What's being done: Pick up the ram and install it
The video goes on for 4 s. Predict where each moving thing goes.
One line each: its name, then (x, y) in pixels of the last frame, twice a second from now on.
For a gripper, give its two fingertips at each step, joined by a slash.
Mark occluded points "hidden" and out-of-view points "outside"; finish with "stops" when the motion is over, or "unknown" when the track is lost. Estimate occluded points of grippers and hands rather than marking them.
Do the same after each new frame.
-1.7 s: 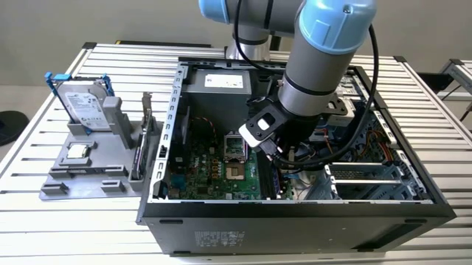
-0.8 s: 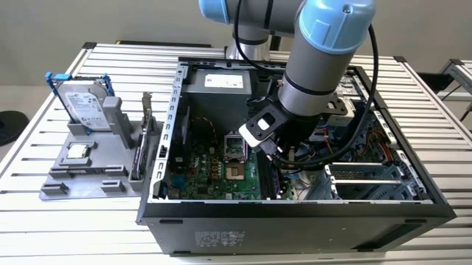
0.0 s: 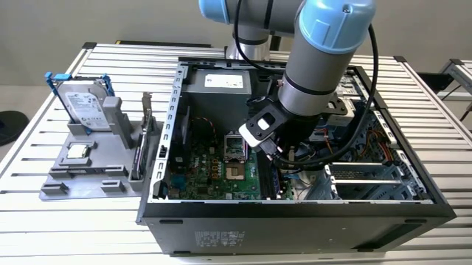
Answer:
gripper: (274, 167)/(274, 167) (274, 166)/(274, 166) (275, 163)/(275, 163) (277, 157)/(277, 157) (280, 151)/(280, 151) (282, 144)/(282, 144) (284, 139)/(284, 139) (285, 135)/(285, 135) (286, 133)/(286, 133)

